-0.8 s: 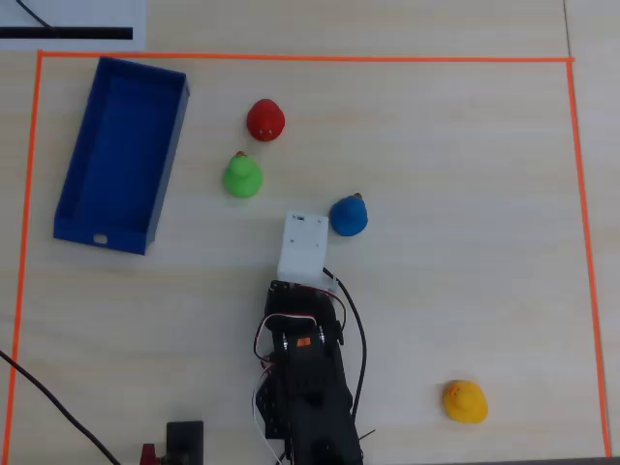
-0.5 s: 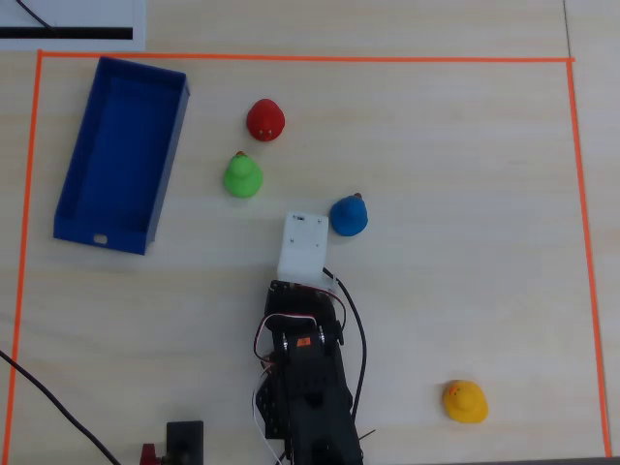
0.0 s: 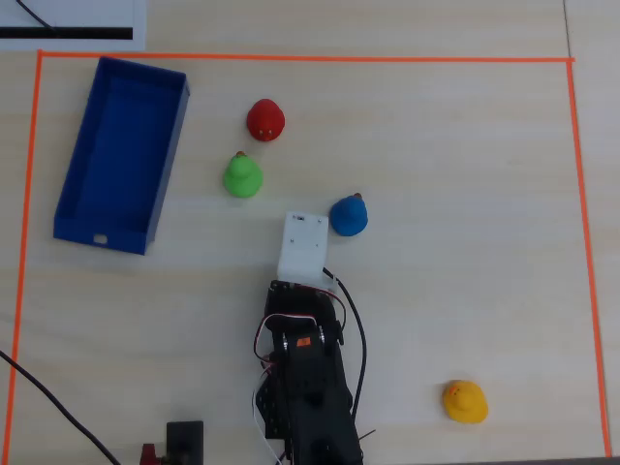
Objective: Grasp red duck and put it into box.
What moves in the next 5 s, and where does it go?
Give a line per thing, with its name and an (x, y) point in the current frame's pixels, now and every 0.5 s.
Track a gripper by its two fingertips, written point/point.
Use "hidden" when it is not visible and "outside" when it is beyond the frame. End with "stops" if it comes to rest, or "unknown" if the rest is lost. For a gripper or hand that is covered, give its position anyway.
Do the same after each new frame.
red duck: (265, 120) (265, 120) (265, 120) (265, 120) (265, 120) (265, 120) (265, 120) (274, 117) (284, 112) (206, 107) (129, 140)
gripper: (293, 287)/(293, 287) (293, 287)/(293, 287) (293, 287)/(293, 287) (299, 286)/(299, 286) (302, 189)/(251, 176) (299, 134)/(249, 120) (279, 136)/(232, 125) (281, 129)/(235, 119) (294, 120)/(288, 118) (222, 100)/(215, 96) (117, 149)/(109, 147)

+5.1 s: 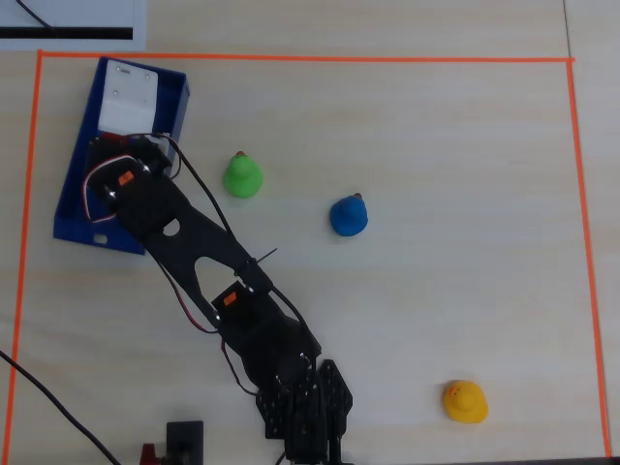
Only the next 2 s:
red duck: (114, 149) (127, 172) (139, 196) stops
gripper: (120, 156)/(108, 153) (175, 116)/(170, 114) (287, 194)/(287, 194) (294, 271)/(294, 271) (298, 287)/(297, 287)

